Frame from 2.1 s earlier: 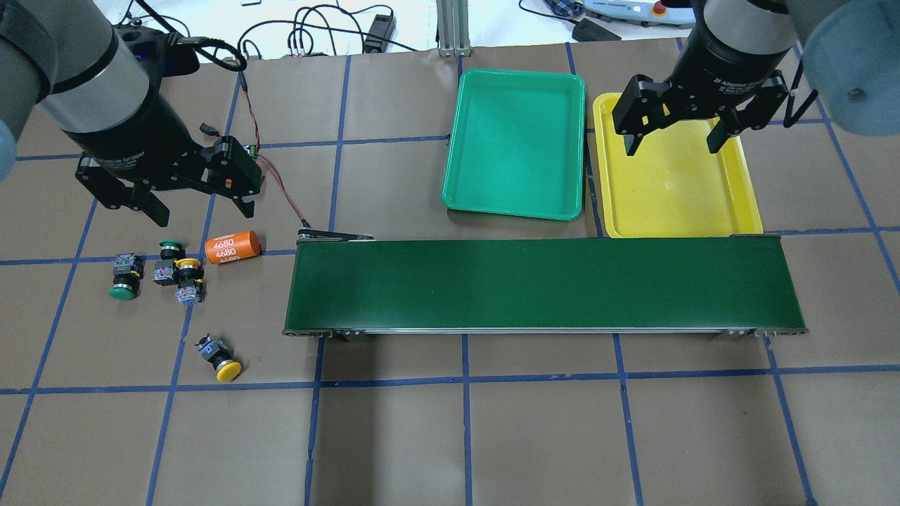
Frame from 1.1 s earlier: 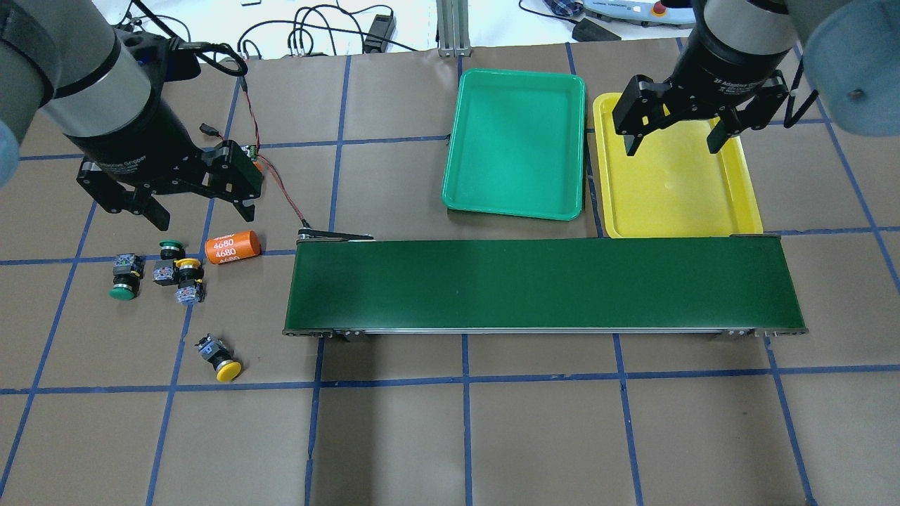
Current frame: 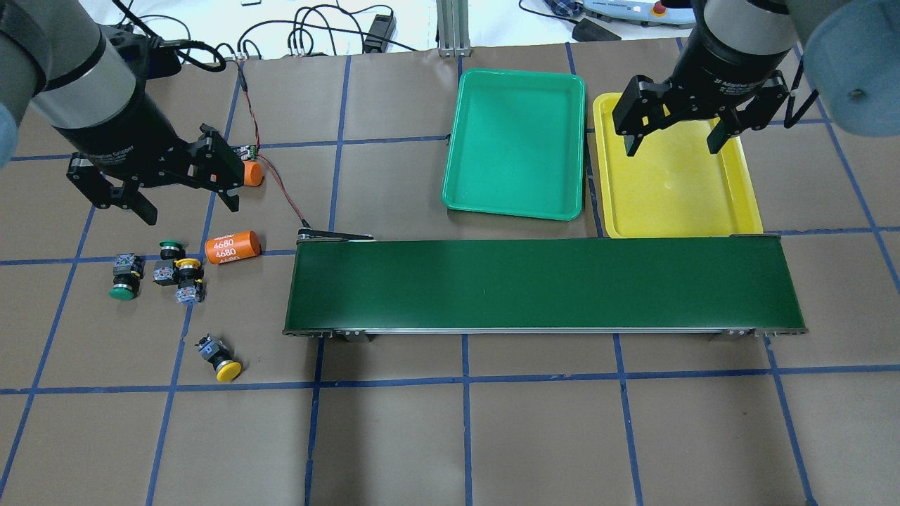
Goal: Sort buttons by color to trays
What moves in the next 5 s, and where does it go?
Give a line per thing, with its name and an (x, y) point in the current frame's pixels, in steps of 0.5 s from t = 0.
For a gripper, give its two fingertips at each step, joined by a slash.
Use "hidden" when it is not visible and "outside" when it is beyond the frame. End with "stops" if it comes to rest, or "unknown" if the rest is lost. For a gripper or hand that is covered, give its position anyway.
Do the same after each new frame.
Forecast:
robot's left gripper: (158, 219)/(232, 206) (137, 226)/(200, 208) (173, 239)/(226, 223) (191, 240)/(240, 226) (202, 243)/(249, 231) stops

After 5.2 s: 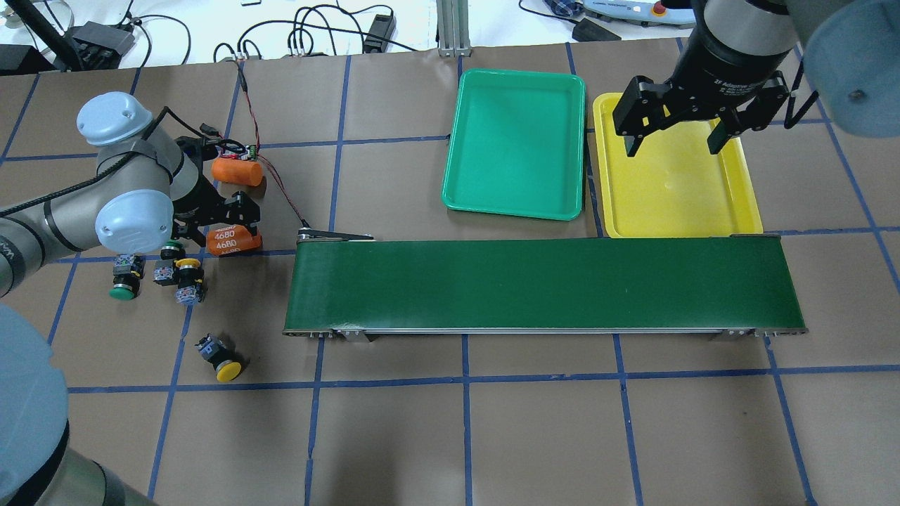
orange cylinder marked 4680: (233, 239) (235, 237) (236, 235) (253, 223) (293, 235) (306, 260) (309, 268) (315, 272) (326, 271) (338, 268) (352, 268)
robot's left gripper: (207, 243)/(253, 232) (209, 244)/(256, 234) (215, 241)/(257, 231) (224, 223)/(269, 215) (271, 237)/(321, 235) (284, 265)/(332, 265) (287, 271)/(335, 270) (287, 272)/(338, 271) (283, 264)/(336, 262) (256, 236)/(314, 234) (208, 212)/(266, 205)

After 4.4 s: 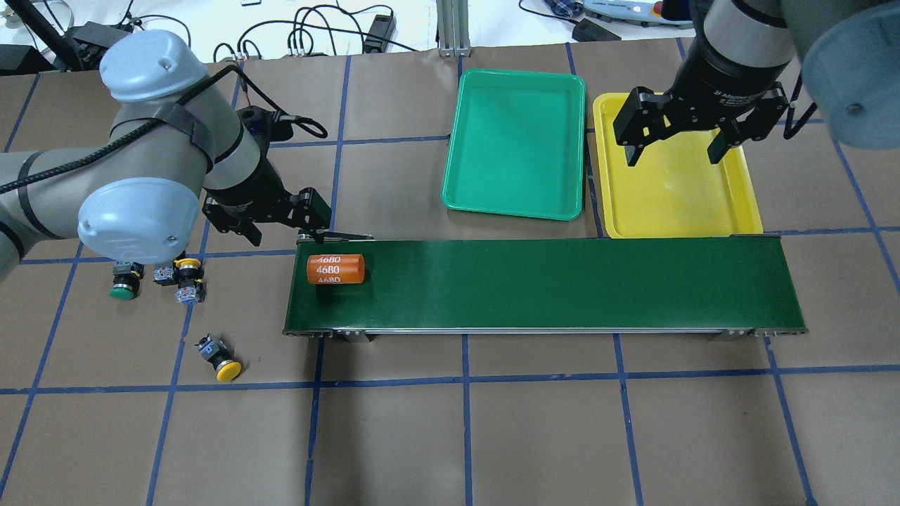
orange cylinder marked 4680: (336, 268) (350, 268) (363, 268) (376, 267) (389, 267) (403, 267) (415, 267) (429, 268) (442, 268) (456, 268) (469, 268)
robot's left gripper: (261, 241)/(318, 238) (212, 215)/(269, 209) (201, 187)/(256, 181) (209, 155)/(260, 150) (205, 152)/(251, 152) (211, 162)/(254, 161) (213, 161)/(256, 160) (210, 164)/(253, 163) (213, 166)/(255, 165) (217, 173)/(259, 172) (225, 183)/(263, 181)

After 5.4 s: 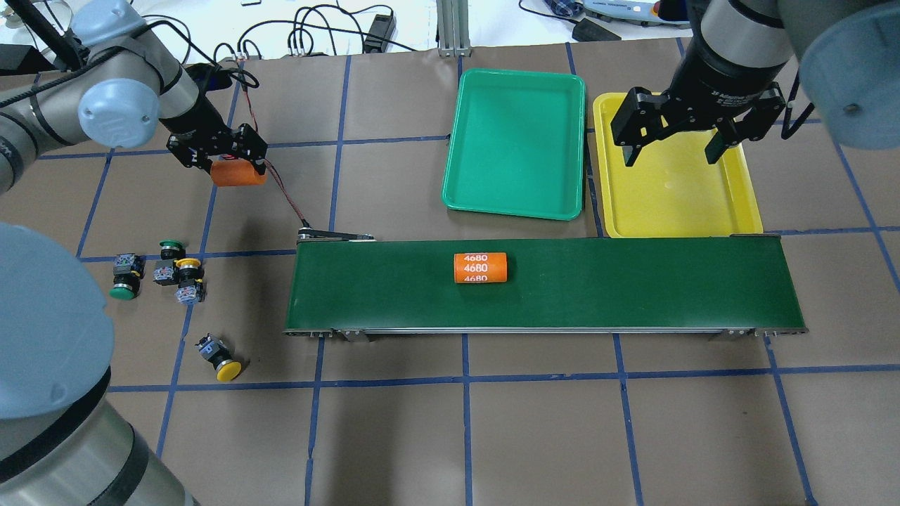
orange cylinder marked 4680: (480, 267) (493, 268) (507, 268) (522, 267) (535, 267) (549, 267) (563, 267) (577, 267) (591, 267) (606, 267) (621, 267)
plain orange cylinder: (238, 173) (264, 195) (295, 243) (312, 270) (318, 274) (330, 275) (341, 276) (354, 276) (368, 274) (382, 273) (397, 273)
robot's left gripper: (222, 179)/(263, 174) (250, 202)/(297, 196) (278, 256)/(328, 252) (292, 274)/(340, 270) (298, 279)/(345, 275) (293, 274)/(345, 271) (260, 250)/(318, 246) (163, 260)/(228, 250) (145, 303)/(204, 284) (167, 336)/(221, 311) (179, 348)/(231, 321)

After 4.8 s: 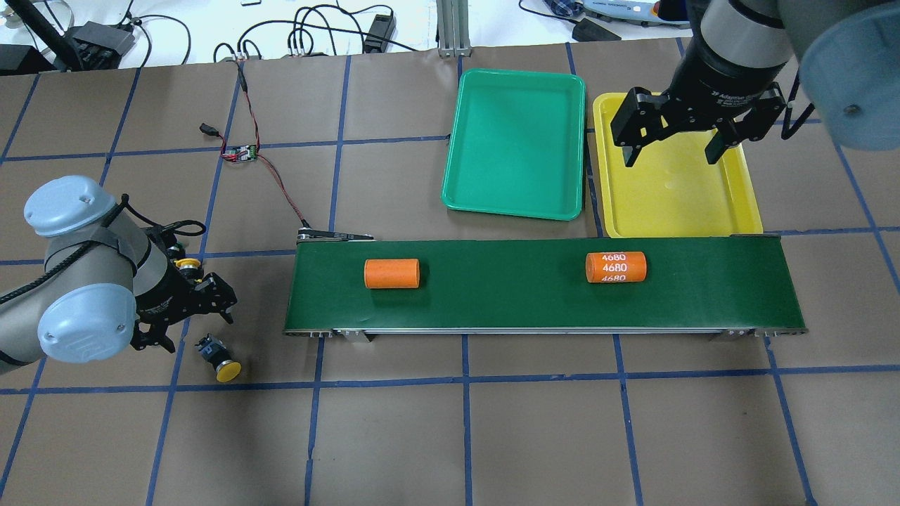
orange cylinder marked 4680: (616, 267) (630, 267) (644, 266) (659, 266) (673, 266) (687, 266) (699, 266) (714, 266) (729, 265) (742, 263) (755, 263)
plain orange cylinder: (392, 273) (406, 273) (420, 273) (433, 273) (446, 273) (459, 273) (472, 273) (487, 273) (501, 273) (514, 273) (527, 273)
yellow push button: (218, 358) (218, 357) (219, 356) (217, 353) (202, 306) (244, 250) (290, 251) (304, 266) (319, 272) (332, 273) (343, 273)
robot's left gripper: (176, 346)/(229, 320) (185, 347)/(234, 322) (192, 349)/(236, 327) (205, 339)/(223, 331) (184, 288)/(204, 282) (238, 231)/(257, 228) (289, 230)/(308, 230) (304, 246)/(322, 247) (303, 254)/(328, 254) (271, 225)/(325, 226) (146, 210)/(207, 212)

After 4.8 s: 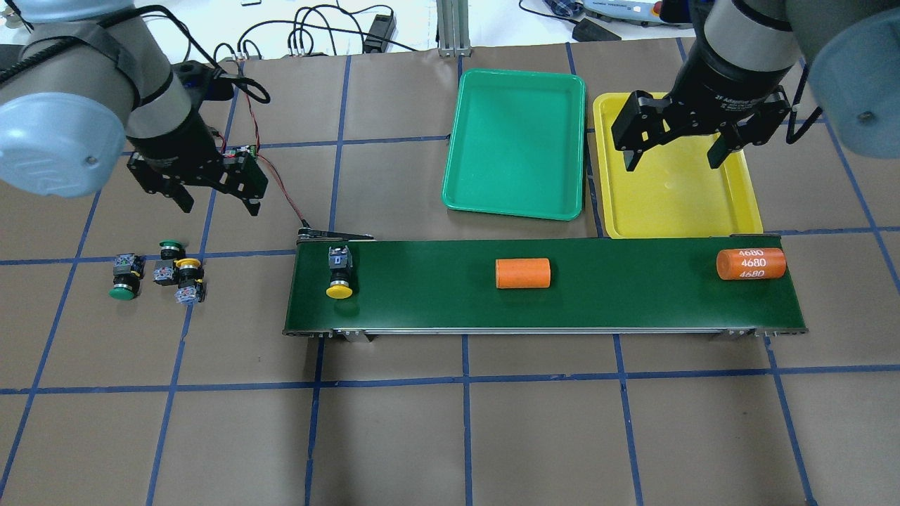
orange cylinder marked 4680: (751, 263) (765, 263) (780, 263) (811, 271) (842, 279) (855, 282) stops
plain orange cylinder: (523, 273) (536, 273) (549, 273) (562, 273) (575, 273) (590, 273) (604, 272) (618, 271) (632, 271) (645, 271) (660, 271)
yellow push button: (339, 273) (352, 273) (365, 273) (378, 273) (391, 273) (404, 273) (418, 273) (432, 273) (445, 273) (458, 273) (473, 273)
green push button: (125, 277) (125, 277) (125, 277) (125, 277) (125, 277) (125, 277) (124, 267) (153, 237) (209, 218) (288, 253) (298, 269)
robot's left gripper: (190, 209)/(251, 212) (78, 228)/(136, 227) (89, 244)/(142, 244) (96, 254)/(146, 250) (97, 264)/(144, 257) (104, 269)/(148, 262) (122, 268)/(142, 265) (131, 222)/(152, 220) (216, 200)/(239, 198) (286, 249)/(309, 248) (295, 260)/(317, 259)

